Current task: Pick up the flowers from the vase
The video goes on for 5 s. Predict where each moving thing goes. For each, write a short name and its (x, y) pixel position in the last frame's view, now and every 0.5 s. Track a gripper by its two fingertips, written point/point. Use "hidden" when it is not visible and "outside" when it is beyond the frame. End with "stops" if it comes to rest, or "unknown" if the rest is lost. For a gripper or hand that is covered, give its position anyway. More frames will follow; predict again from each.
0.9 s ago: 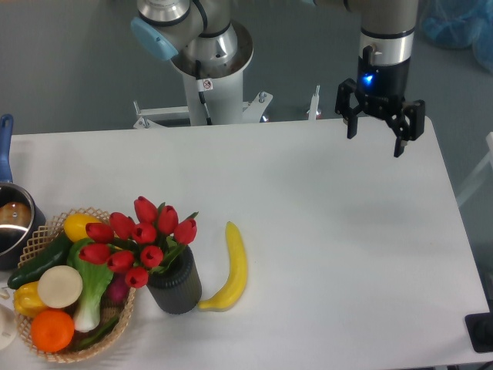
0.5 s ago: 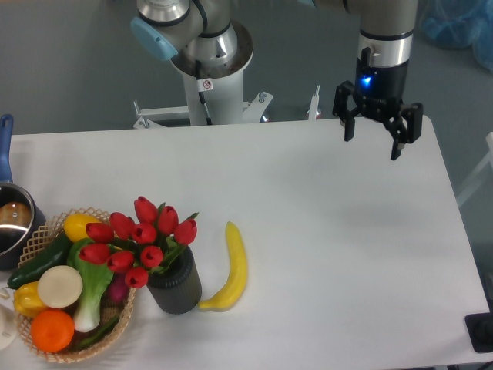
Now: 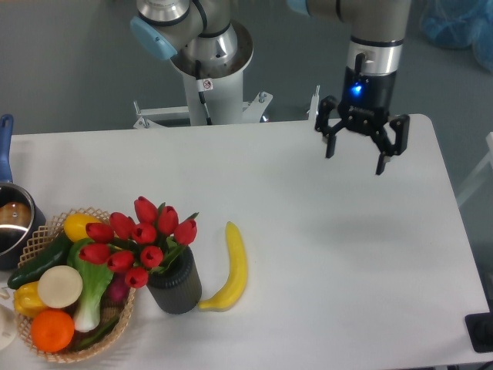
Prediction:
red tulip bouquet: (141, 244) (141, 244) (141, 244) (141, 244) (140, 244) (139, 245) (139, 246) (139, 245) (141, 243) (144, 239) (161, 224)
gripper: (379, 170)/(333, 155) (328, 205)/(282, 184) (270, 233)/(230, 205) (226, 245)/(191, 212) (195, 265)/(164, 228) (173, 274)/(145, 235) (171, 276)/(144, 236) (161, 273)/(143, 245) (158, 268)/(146, 251) (158, 262)/(147, 247) (180, 247)/(166, 230)

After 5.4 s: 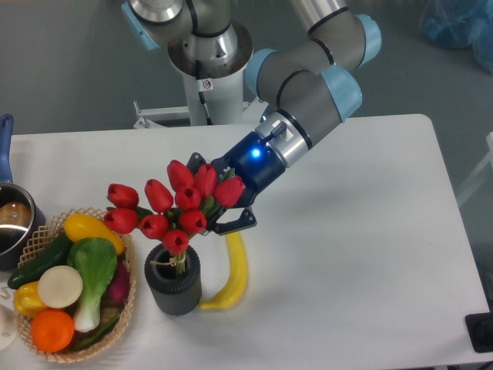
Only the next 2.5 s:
red tulip bouquet: (175, 211) (156, 200) (143, 191) (167, 185) (232, 181) (333, 173)
gripper: (184, 240)/(169, 221) (158, 228)/(143, 209) (151, 223)/(136, 203) (169, 219)/(152, 199) (226, 214)/(207, 196) (344, 198)/(323, 186)

